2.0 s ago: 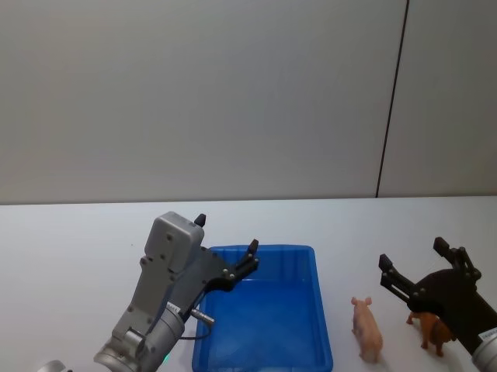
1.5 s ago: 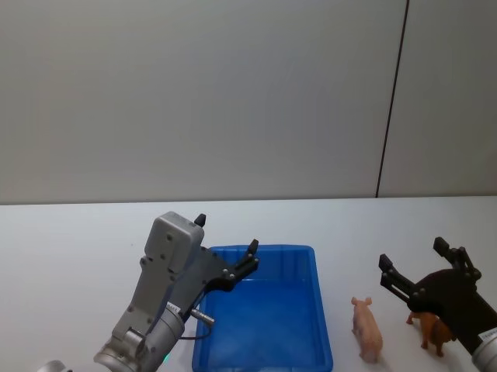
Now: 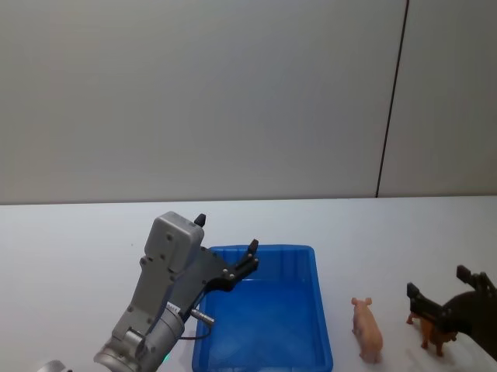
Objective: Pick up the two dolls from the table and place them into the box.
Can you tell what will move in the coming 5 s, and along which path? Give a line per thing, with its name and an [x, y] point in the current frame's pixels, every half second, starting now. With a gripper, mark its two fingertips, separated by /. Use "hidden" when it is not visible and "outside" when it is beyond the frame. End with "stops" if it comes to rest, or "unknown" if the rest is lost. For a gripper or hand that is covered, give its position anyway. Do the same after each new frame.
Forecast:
brown toy lion: [432, 325] [431, 325] [431, 324] [426, 308] [389, 269] [332, 288] [270, 321] [234, 342] stops
robot's right gripper: [410, 289]/[457, 272] [413, 324]/[457, 307] [418, 337]/[448, 326] [423, 324]/[442, 316] [389, 282]/[409, 271] [317, 268]/[335, 255] [270, 285]/[299, 263] [280, 290]/[319, 261] [323, 297]/[364, 271] [345, 324]/[386, 301] [348, 344]/[383, 326]

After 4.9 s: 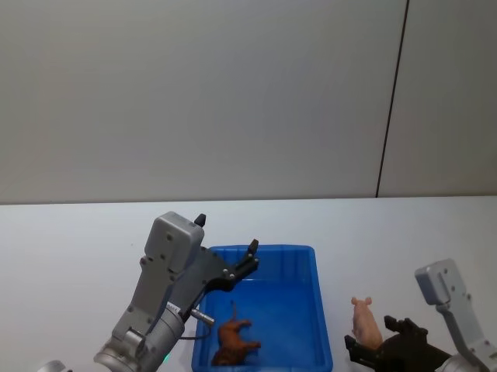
pink toy pig: [367, 329] [361, 309] [356, 288] [326, 260] [262, 325] [269, 341] stops
robot's left gripper: [202, 216]/[252, 241] [202, 216]/[252, 241] [202, 216]/[252, 241] [202, 216]/[252, 241] [202, 216]/[252, 241] [202, 216]/[252, 241] [202, 216]/[252, 241] [184, 225]/[235, 248] [138, 264]/[191, 280] [116, 311]/[168, 322] [106, 342]/[156, 352]
robot's right gripper: [348, 343]/[385, 323] [355, 338]/[376, 328] [358, 313]/[374, 305] [324, 277]/[340, 267] [275, 283]/[300, 266] [276, 289]/[315, 262] [325, 281]/[365, 256] [347, 277]/[389, 253] [354, 276]/[396, 252] stops

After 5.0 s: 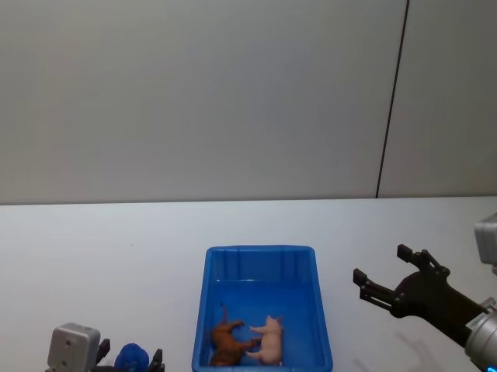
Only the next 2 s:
round blue toy: [132, 360] [121, 360] [161, 333] [201, 305] [224, 288]
robot's left gripper: [106, 342]/[156, 352] [104, 353]/[137, 360] [115, 329]/[139, 335] [173, 289]/[192, 296] [239, 266]/[269, 282]

